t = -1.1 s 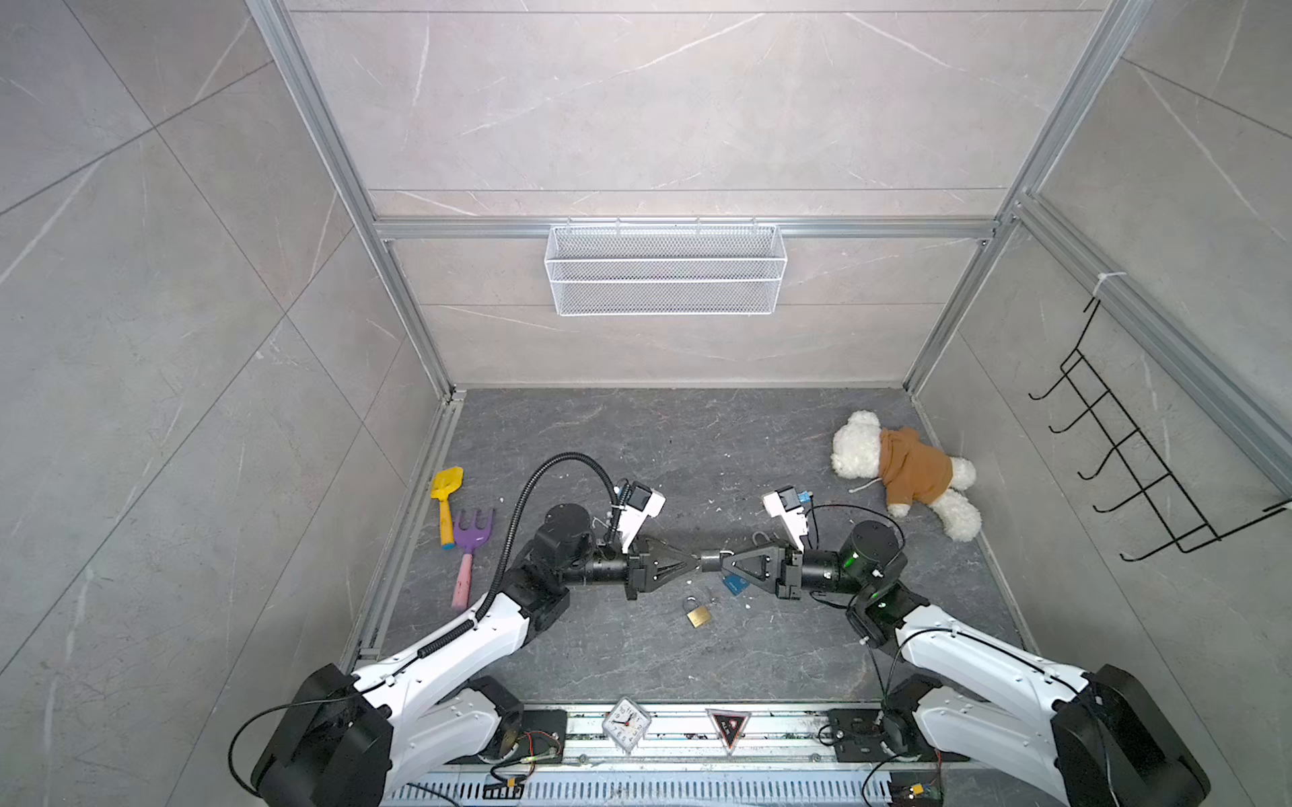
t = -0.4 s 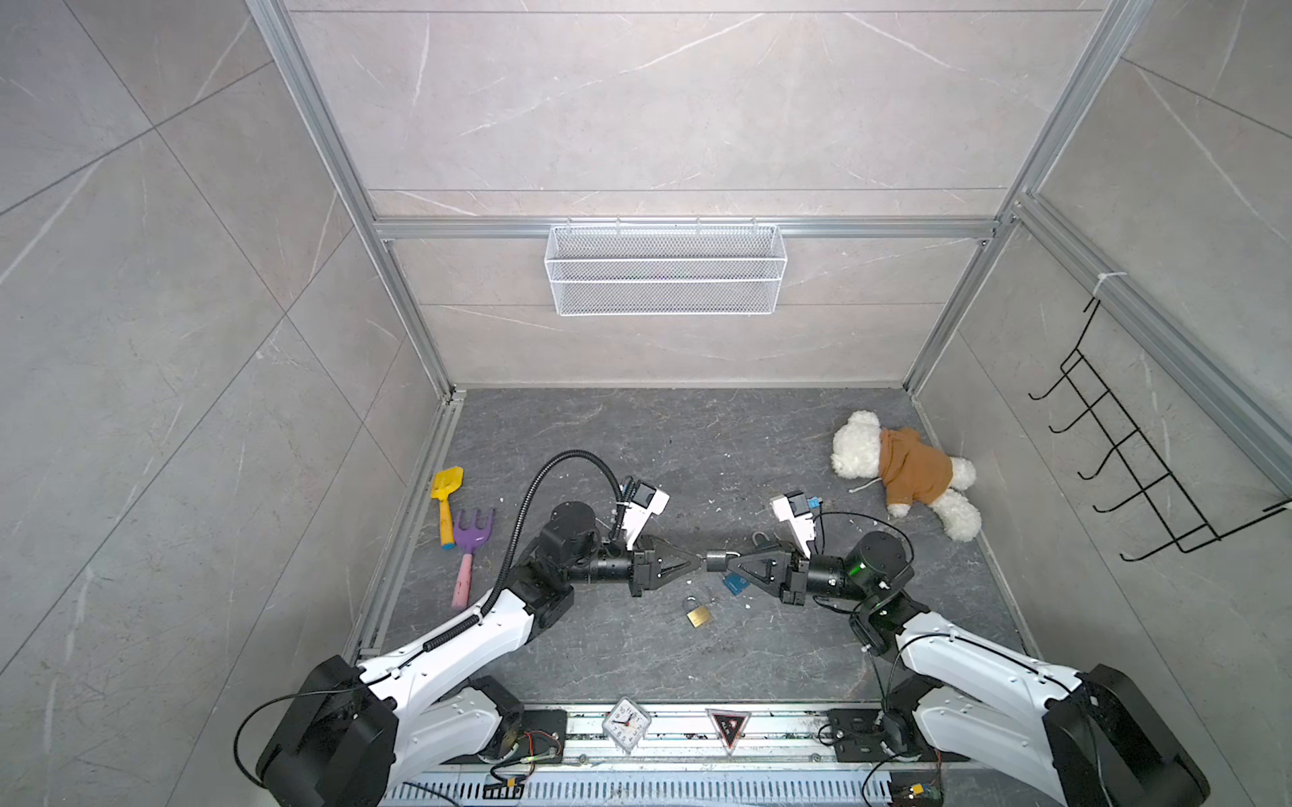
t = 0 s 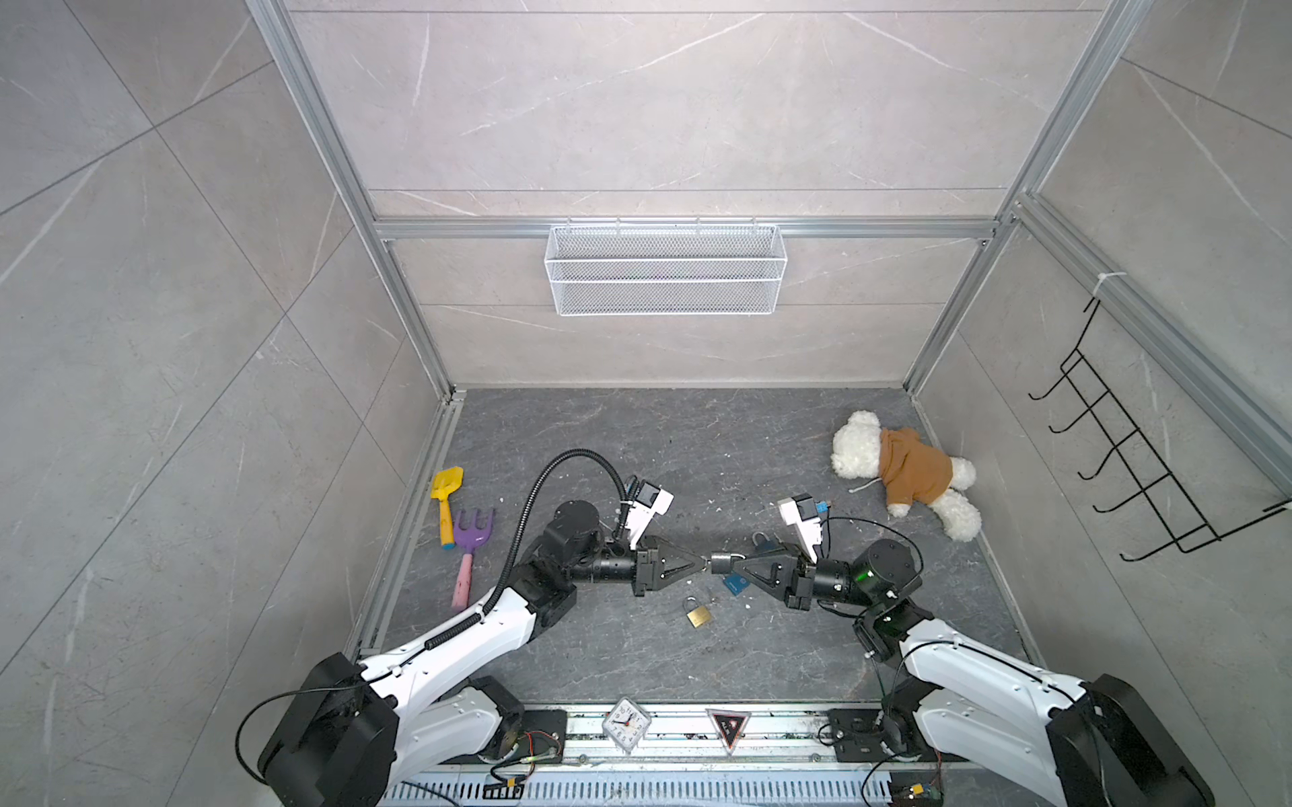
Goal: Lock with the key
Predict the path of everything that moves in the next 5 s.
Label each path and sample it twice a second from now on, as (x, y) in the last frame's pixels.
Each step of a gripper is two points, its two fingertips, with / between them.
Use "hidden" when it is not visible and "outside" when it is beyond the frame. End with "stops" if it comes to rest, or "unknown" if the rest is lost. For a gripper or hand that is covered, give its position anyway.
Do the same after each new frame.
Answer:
black padlock: (725, 563) (735, 552) (736, 550) (732, 553) (730, 553) (726, 558) (715, 571) (682, 591) (666, 607) (657, 609) (649, 608)
small silver key: (709, 563) (699, 553) (691, 553) (682, 553) (666, 556) (650, 561) hidden hidden hidden hidden hidden
left gripper: (702, 561)/(702, 567) (691, 551)/(691, 556) (685, 550)/(685, 555) (676, 549)/(676, 555) (661, 552)/(660, 558) (646, 561)/(644, 568) (646, 585)/(646, 593) (630, 583)/(632, 593) stops
right gripper: (733, 559)/(733, 567) (743, 550)/(743, 558) (744, 548)/(744, 556) (740, 550)/(740, 558) (738, 549)/(738, 558) (733, 554)/(733, 564) (721, 567)/(721, 575) (686, 583)/(690, 593) (670, 599)/(676, 607) (660, 599)/(667, 607) (653, 597)/(659, 606)

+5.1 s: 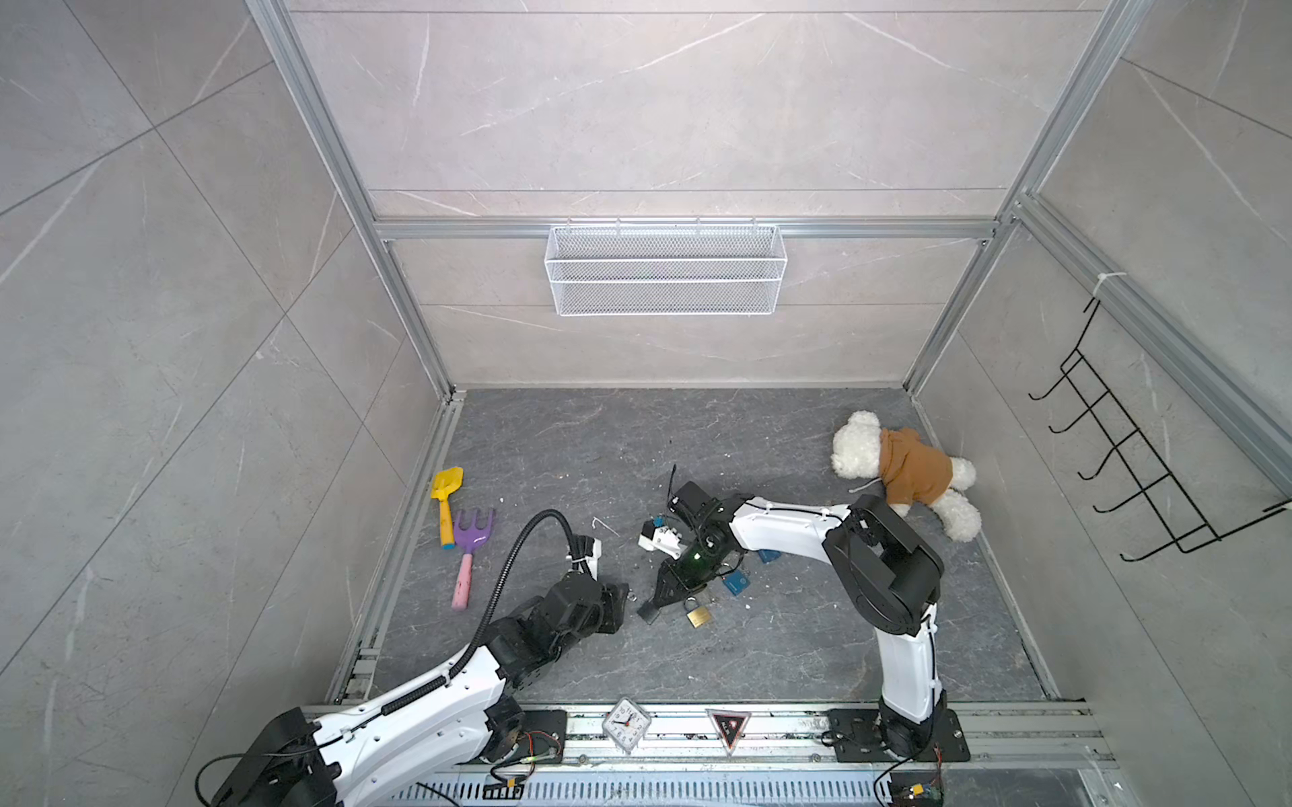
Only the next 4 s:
left gripper: (628, 585)/(626, 597) (627, 582)/(617, 593) (618, 556)/(550, 561) (591, 540)/(521, 546) (563, 524)/(494, 533) (535, 507)/(468, 519) stops
right gripper: (652, 597)/(658, 605) (657, 582)/(669, 592) (694, 545)/(717, 572) (731, 528)/(752, 552) (768, 513)/(786, 532) (805, 497)/(819, 512) (812, 494)/(824, 511) stops

